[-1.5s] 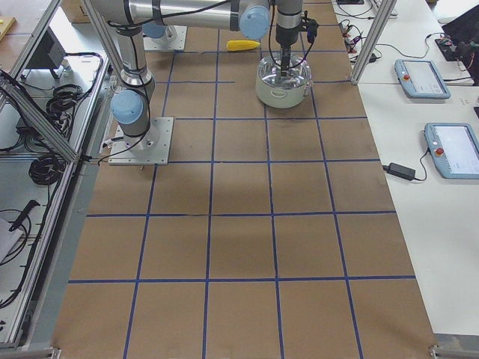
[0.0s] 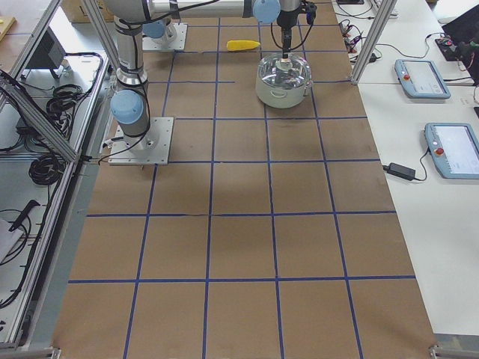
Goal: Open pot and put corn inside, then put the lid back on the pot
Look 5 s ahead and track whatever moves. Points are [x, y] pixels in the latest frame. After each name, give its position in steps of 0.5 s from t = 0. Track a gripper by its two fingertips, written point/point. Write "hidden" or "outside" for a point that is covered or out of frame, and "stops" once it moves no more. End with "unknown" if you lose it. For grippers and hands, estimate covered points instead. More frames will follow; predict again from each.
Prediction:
glass pot lid: [284, 70] [284, 70] [284, 70] [284, 70] [284, 70] [284, 70] [284, 70] [284, 70] [284, 67] [287, 61] [291, 60]
robot's left gripper: outside outside outside outside outside outside outside outside outside outside outside/[250, 4]
robot's right gripper: [284, 44]/[285, 59] [288, 42]/[288, 55] [291, 49]/[291, 61] [291, 53]/[292, 66] [289, 55]/[289, 68] [287, 55]/[287, 67] [286, 57]/[287, 68] [286, 60]/[287, 67] [286, 58]/[287, 64] [291, 46]/[291, 53] [296, 46]/[296, 54]

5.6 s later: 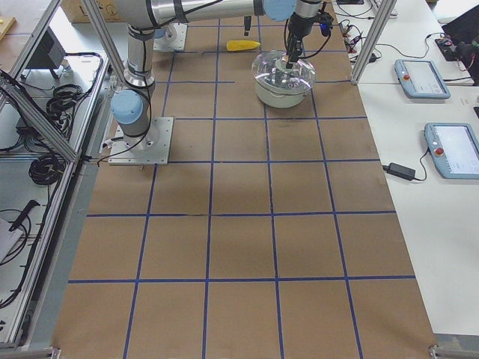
glass pot lid: [284, 72] [278, 75] [272, 79] [271, 80] [270, 81] [271, 84] [272, 88] [272, 91] [272, 91] [272, 86] [274, 77]
yellow corn cob: [242, 46] [242, 46] [242, 46] hidden hidden hidden hidden [290, 62] [289, 66] [287, 70] [285, 73]
robot's left gripper: [246, 24]/[246, 34] [241, 37]/[242, 47] [241, 41]/[242, 49] [248, 39]/[248, 43] [267, 28]/[267, 31] [286, 35]/[286, 38] [292, 58]/[292, 61] [289, 61]/[289, 65] [289, 63]/[289, 67] [290, 55]/[290, 67] [292, 30]/[293, 42]
robot's right gripper: [288, 59]/[289, 68] [281, 63]/[282, 71] [275, 67]/[276, 75] [273, 68]/[274, 76] [272, 69]/[273, 77] [274, 70]/[275, 78] [275, 77]/[276, 86] [275, 78]/[276, 87] [275, 78]/[276, 87] [275, 78]/[276, 87] [278, 69]/[279, 78]

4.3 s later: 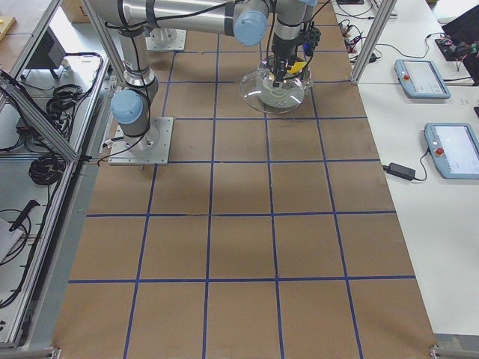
glass pot lid: [272, 91] [273, 81] [275, 72] [277, 65] [280, 66] [282, 67] stops
yellow corn cob: [288, 68] [286, 72] [283, 75] stops
robot's left gripper: [289, 59]/[289, 68] [291, 47]/[291, 59] [291, 9]/[291, 19] outside outside outside outside outside outside outside outside
robot's right gripper: [275, 78]/[276, 87] [277, 76]/[278, 84] [276, 61]/[278, 69] [278, 51]/[280, 58] [283, 51]/[286, 58] [284, 55]/[287, 62] [285, 57]/[288, 64] stops

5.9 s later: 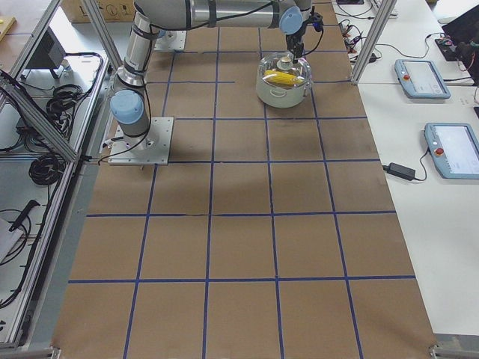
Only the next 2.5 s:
robot's right gripper: [290, 50]/[295, 63] [296, 51]/[301, 66] [287, 62]/[290, 78] [277, 65]/[280, 81] [277, 65]/[279, 81] [277, 61]/[279, 77]

